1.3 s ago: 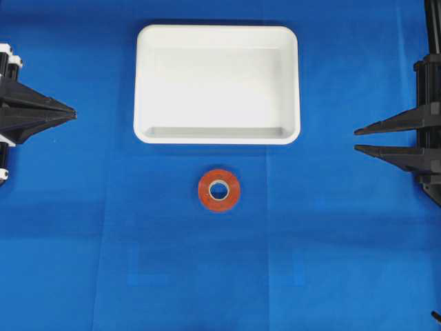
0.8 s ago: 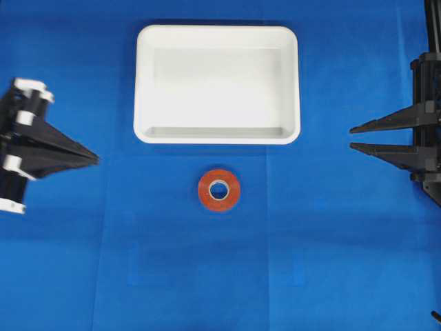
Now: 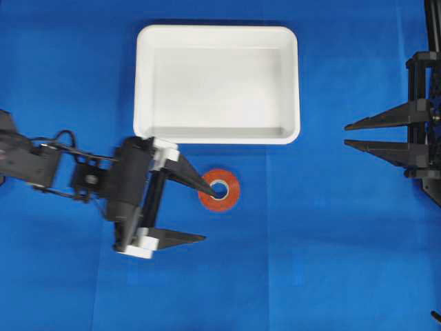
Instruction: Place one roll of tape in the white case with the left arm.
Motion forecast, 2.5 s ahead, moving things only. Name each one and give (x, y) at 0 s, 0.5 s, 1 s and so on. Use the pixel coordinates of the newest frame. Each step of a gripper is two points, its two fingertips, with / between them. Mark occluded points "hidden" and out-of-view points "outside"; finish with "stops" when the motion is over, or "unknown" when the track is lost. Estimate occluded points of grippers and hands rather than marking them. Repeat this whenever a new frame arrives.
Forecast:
orange tape roll: (219, 190) (219, 190) hidden (218, 190) (217, 134) (214, 92)
robot's left gripper: (213, 190)/(201, 243) (219, 190)/(213, 235) (218, 190)/(213, 230) (216, 199)/(214, 214) (224, 136)/(224, 151) (217, 97)/(218, 111)
robot's right gripper: (353, 122)/(353, 121) (349, 123)/(349, 123) (347, 124)/(347, 124) (345, 125)/(345, 125) (344, 126)/(344, 126) (341, 127)/(341, 127)

